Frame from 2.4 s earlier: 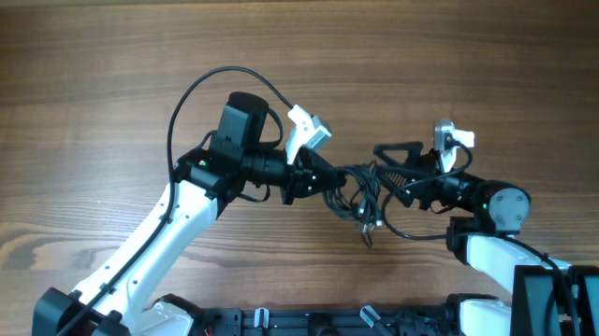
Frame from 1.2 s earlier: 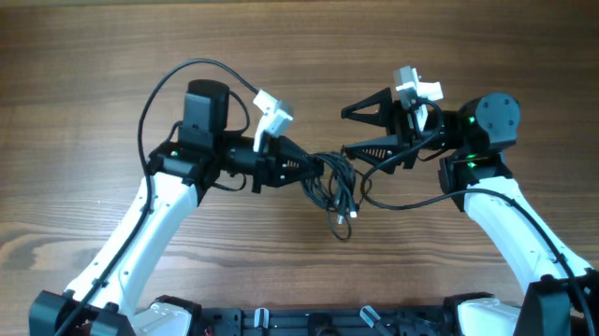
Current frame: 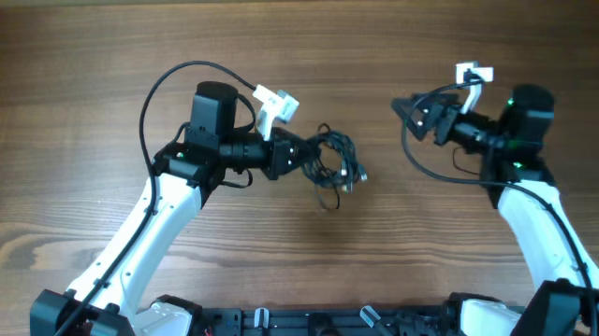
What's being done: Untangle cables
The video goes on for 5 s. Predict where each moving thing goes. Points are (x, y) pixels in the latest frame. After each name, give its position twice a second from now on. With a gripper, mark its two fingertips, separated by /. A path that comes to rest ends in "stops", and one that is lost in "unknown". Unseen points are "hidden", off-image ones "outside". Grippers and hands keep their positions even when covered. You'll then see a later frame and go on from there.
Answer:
tangled black cables: (334, 161) (319, 149) (342, 144) (334, 141) (344, 154) (320, 151) (339, 159) (349, 163) (339, 154) (329, 143) (330, 145)
robot's left gripper: (319, 152)/(319, 152) (309, 139)/(309, 140) (336, 138)/(336, 138) (329, 143)/(329, 143) (345, 153)/(345, 153) (293, 154)/(294, 154) (333, 152)/(333, 152) (339, 157)/(339, 158) (333, 150)/(333, 150) (315, 134)/(316, 134) (324, 140)/(324, 140)
robot's right gripper: (392, 104)/(409, 98) (339, 147)/(341, 143) (335, 142)/(335, 142) (390, 128)/(403, 138) (348, 146)/(353, 145) (412, 122)/(412, 122) (401, 133)/(407, 135) (367, 145)/(374, 144) (367, 145)/(380, 145) (353, 162)/(366, 160) (338, 160)/(338, 160)

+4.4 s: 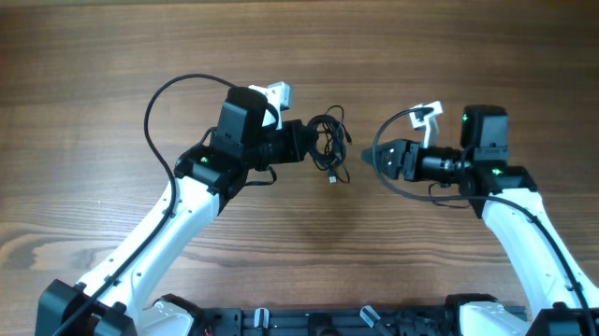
tangled black cables: (328, 143) (332, 145) (320, 146) (331, 154) (352, 165) (369, 173) (372, 178) (357, 170) (344, 152) (343, 157) (328, 152)
robot's left gripper: (316, 135)/(316, 135) (322, 138)/(322, 138) (312, 155)/(312, 154) (319, 112)/(319, 112) (348, 156)/(349, 156) (338, 164)/(338, 164) (335, 219)/(336, 219) (331, 163)/(331, 163) (331, 161)/(331, 161) (346, 165)/(346, 165) (305, 159)/(305, 159)
robot's right gripper: (361, 156)/(375, 155) (339, 165)/(340, 165) (358, 142)/(358, 142) (361, 161)/(383, 168) (359, 157)/(366, 156) (377, 132)/(377, 132) (488, 91)/(489, 93) (397, 143)/(402, 149) (355, 152)/(362, 156) (353, 149)/(358, 151) (405, 127)/(405, 127)

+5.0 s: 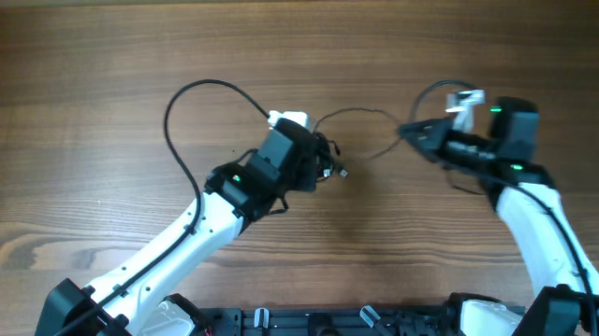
tangled black cables: (328, 152) (358, 170) (354, 175) (345, 160) (336, 144) (346, 152) (336, 162) (302, 161) (336, 158) (328, 163) (317, 154)
robot's left gripper: (305, 159)/(305, 159) (334, 178)/(334, 178) (342, 173)/(342, 173) (370, 132)/(371, 132) (330, 142)/(331, 142) (338, 152)/(338, 152) (339, 152)/(339, 152) (253, 156)/(253, 156) (322, 151)/(322, 151) (320, 150)/(321, 150) (303, 137)/(303, 137)
robot's right gripper: (405, 127)/(405, 127) (443, 127)/(443, 127) (431, 127)/(446, 142) (360, 157)/(383, 161) (378, 156)/(409, 167) (361, 158)/(371, 161) (361, 159)/(362, 159) (443, 129)/(443, 129) (382, 146)/(388, 144) (337, 170)/(341, 167) (335, 169)/(351, 162)

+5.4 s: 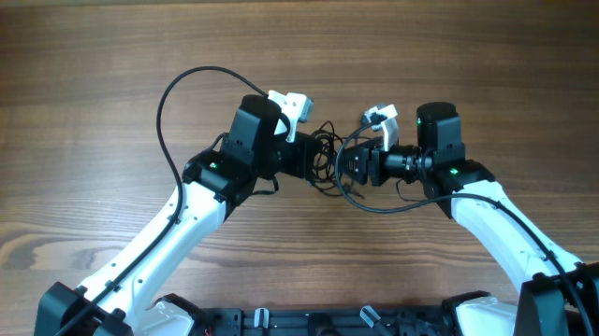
tangled black cables: (328, 160) (322, 155) (311, 153) (300, 152) (289, 150) (346, 152) (343, 160) (356, 155) (350, 138) (324, 123) (325, 125)
robot's left gripper: (320, 145)/(321, 145) (312, 140)/(312, 140) (315, 142)/(315, 142) (304, 152)/(305, 152) (266, 132)/(266, 132) (335, 141)/(335, 141) (347, 137)/(348, 137) (336, 153)/(336, 153) (331, 150)/(331, 150) (323, 132)/(323, 132) (274, 92)/(274, 92)
robot's right gripper: (332, 161)/(343, 154) (333, 161)/(345, 155) (327, 163)/(340, 157) (337, 156)/(337, 156) (435, 130)/(439, 132) (364, 157)/(376, 152) (346, 167)/(351, 164) (367, 136)/(367, 136) (415, 116)/(415, 116) (392, 135)/(406, 123) (395, 158)/(430, 178)

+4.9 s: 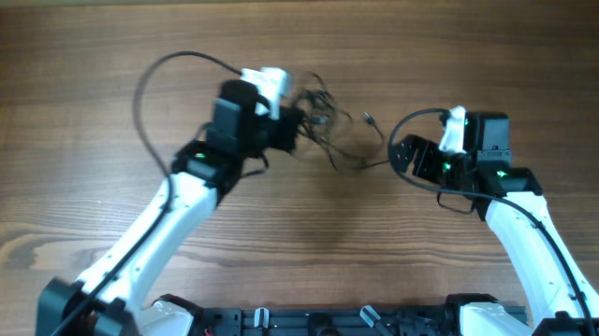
tangled black cables: (325, 123) (325, 131) (334, 144) (318, 144) (323, 151) (336, 165) (329, 165) (299, 158) (312, 134) (326, 110) (318, 117)
robot's left gripper: (299, 109)/(300, 109) (310, 123)/(310, 123) (338, 141)/(338, 141) (264, 128)/(265, 128) (262, 99)/(262, 99) (337, 140)/(337, 141) (337, 141)/(338, 142) (254, 114)/(255, 114) (310, 84)/(310, 84) (336, 78)/(336, 78) (270, 109)/(281, 100)
robot's right gripper: (393, 153)/(428, 167) (363, 149)/(387, 133) (355, 151)/(356, 150) (435, 138)/(435, 139) (452, 138)/(474, 166) (374, 152)/(393, 132) (364, 160)/(364, 159) (426, 147)/(432, 150) (379, 150)/(399, 142) (368, 137)/(401, 156) (444, 148)/(472, 179)

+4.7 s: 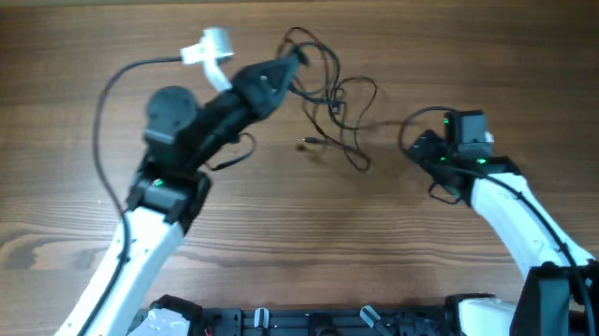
tangled black cables: (331, 101) (308, 127) (285, 153) (273, 155) (270, 150) (299, 153) (334, 153) (339, 154) (339, 158) (313, 150) (287, 147)
robot's left gripper: (295, 61)/(295, 61) (263, 160)/(299, 139) (193, 145)/(230, 117) (172, 153)/(205, 119) (172, 154)/(205, 119) (172, 154)/(205, 119) (172, 153)/(205, 119) (256, 110)/(294, 106) (305, 108)/(336, 125) (244, 87)/(244, 87) (164, 149)/(164, 149)
robot's right gripper: (417, 147)/(450, 175) (425, 156)/(456, 180) (327, 146)/(346, 143) (252, 174)/(268, 168) (245, 165)/(257, 162) (327, 116)/(327, 116) (387, 126)/(387, 126) (373, 139)/(373, 138) (367, 165)/(367, 165) (379, 153)/(379, 152) (582, 123)/(582, 124)

